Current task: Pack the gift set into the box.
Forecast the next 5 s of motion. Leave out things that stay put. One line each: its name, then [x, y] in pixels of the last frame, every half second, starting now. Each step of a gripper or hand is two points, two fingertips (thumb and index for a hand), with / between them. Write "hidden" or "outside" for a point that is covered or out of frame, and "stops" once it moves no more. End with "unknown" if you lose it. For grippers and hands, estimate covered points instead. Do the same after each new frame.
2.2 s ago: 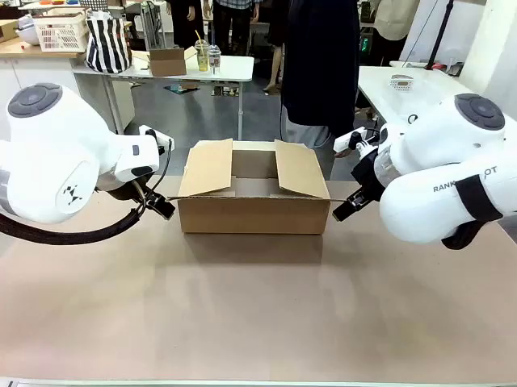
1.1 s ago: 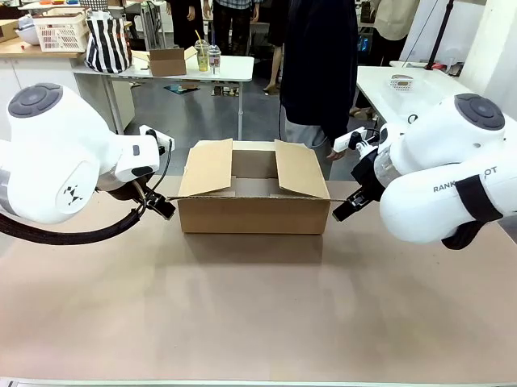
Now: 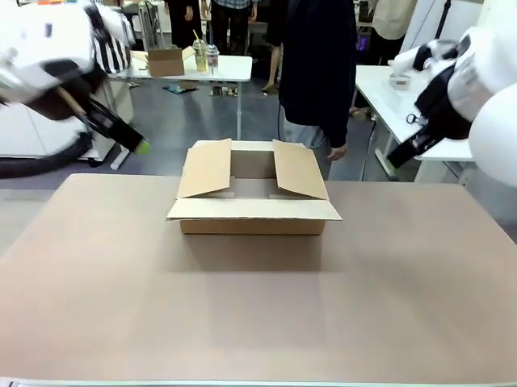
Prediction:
white pen with black ends: hidden hidden hidden [499, 131] [499, 131] [503, 124] [484, 96] [447, 69] hidden hidden hidden
hand on the left: [342, 155]/[328, 159] [343, 153]/[329, 157] [354, 143]/[345, 149] [413, 119]/[412, 127] [489, 114]/[489, 120] [505, 126]/[509, 131] [483, 98]/[484, 103] [432, 81]/[430, 87] [413, 93]/[410, 97] [430, 93]/[424, 100] [439, 112]/[433, 118]
robot's left gripper: [144, 147]/[110, 121] [173, 163]/[146, 144] [116, 105]/[127, 121] [12, 106]/[6, 139] [44, 97]/[43, 129] [36, 99]/[35, 131] [108, 89]/[70, 107] [185, 122]/[143, 125] [204, 125]/[163, 130] [248, 155]/[209, 152] [254, 161]/[220, 151]
robot's right gripper: [429, 144]/[393, 164] [406, 179]/[375, 188] [430, 172]/[421, 139] [509, 147]/outside [494, 152]/[508, 97] [500, 152]/[514, 97] stops

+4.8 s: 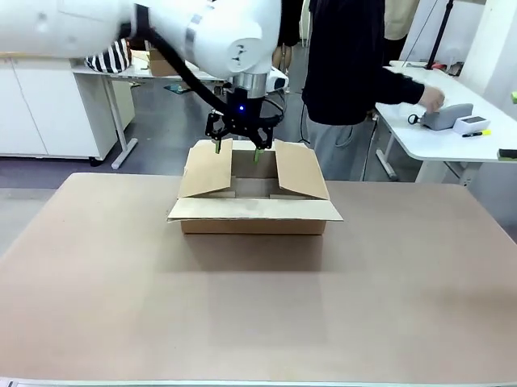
black and yellow highlighter: [477, 134] [477, 134] [477, 134] [480, 109] [487, 69] hidden hidden hidden hidden hidden hidden
hand on the left: [440, 104]/[434, 111] [438, 123]/[432, 129] [467, 131]/[462, 138] [474, 111]/[470, 119] [460, 81]/[455, 89] [418, 93]/[412, 99] [414, 96]/[408, 102] [455, 95]/[451, 103] [435, 103]/[433, 112] [397, 113]/[397, 122] [375, 119]/[375, 128]
robot's left gripper: [256, 160]/[221, 152] [245, 166]/[213, 155] [238, 171]/[207, 159] [226, 162]/[195, 147] [211, 146]/[178, 130] [185, 139]/[148, 130] [164, 147]/[126, 151] [152, 163]/[118, 174] stops
robot's right gripper: [499, 153]/[513, 98] [499, 153]/[513, 98] [499, 153]/[513, 98] [499, 153]/[513, 98] [499, 153]/[513, 98] [499, 153]/[513, 99] [499, 153]/[513, 99] [499, 153]/[513, 99] [499, 153]/[513, 99] [479, 163]/[480, 113] [377, 149]/[346, 122]

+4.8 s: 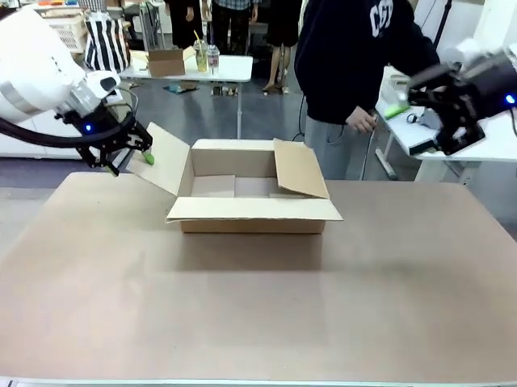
gray pencil pouch: [446, 116] [450, 94] hidden [416, 93] hidden hidden hidden [415, 95] [415, 95] [415, 95] hidden
hand on the left: [375, 119]/[375, 128] outside [408, 99]/[406, 107] [407, 98]/[405, 107] outside outside [476, 110]/[480, 119] outside [417, 90]/[422, 97] [421, 88]/[426, 96] outside
robot's right gripper: [414, 155]/[391, 118] [343, 150]/[309, 142] [346, 149]/[312, 142] [326, 149]/[288, 151] [294, 162]/[260, 174] [296, 166]/[266, 182] [316, 152]/[285, 166] [349, 143]/[314, 157] [348, 147]/[313, 160] [374, 154]/[336, 158] [384, 175]/[351, 165]

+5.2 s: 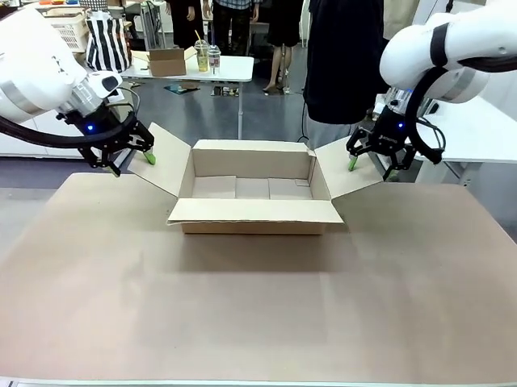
white plastic basket: [412, 94] [412, 94] [412, 94] [412, 94] [412, 94] [412, 94] [412, 94] [412, 94] [408, 92] [392, 94] [359, 100]
hand on the left: outside outside outside outside outside [332, 143]/[325, 152] outside outside outside outside [315, 100]/[313, 114]

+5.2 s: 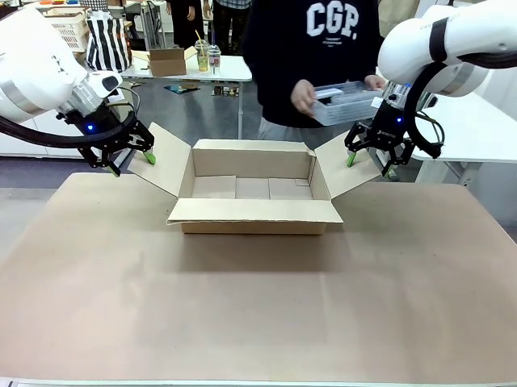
white plastic basket: [346, 102] [303, 102] [280, 106] [261, 132] [253, 175] [253, 187] stops
gray pencil pouch: [355, 104] [311, 105] [288, 108] [270, 135] [263, 181] [261, 193] stops
small white box with dark panel: [328, 100] [281, 98] [259, 98] [240, 122] [232, 166] [232, 180] stops
hand on the left: [315, 100]/[313, 114] [260, 98]/[261, 113] [232, 97]/[227, 109] [210, 119]/[200, 128] [201, 164]/[191, 168] [201, 179]/[192, 181] [213, 155]/[203, 162] [232, 116]/[219, 129] outside outside outside
hand on the right: [373, 87]/[383, 90] [334, 90]/[345, 96] [323, 93]/[334, 101] [313, 117]/[323, 126] [303, 156]/[315, 167] [296, 165]/[311, 180] [296, 142]/[305, 158] [297, 106]/[298, 123] outside outside outside

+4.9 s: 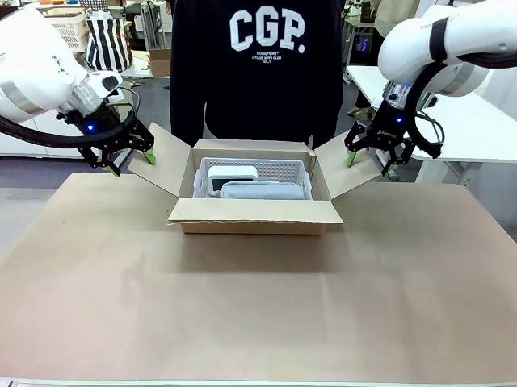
hand on the left: outside outside outside outside [181, 147]/[181, 163] [189, 145]/[183, 159] [198, 152]/[185, 161] [198, 153]/[185, 163] [199, 165]/[180, 181] [198, 178]/[181, 199] [195, 168]/[192, 189]
hand on the right: outside outside outside outside [333, 151]/[336, 164] [317, 148]/[324, 158] [306, 156]/[313, 161] [302, 155]/[315, 160] [283, 152]/[299, 161] [266, 149]/[271, 164] [266, 150]/[271, 164]
robot's left gripper: [153, 163]/[119, 174] [138, 143]/[104, 159] [75, 87]/[67, 128] [64, 88]/[60, 131] stops
robot's right gripper: [383, 176]/[349, 165] [391, 137]/[364, 111] [443, 92]/[443, 40] [449, 92]/[456, 40] stops

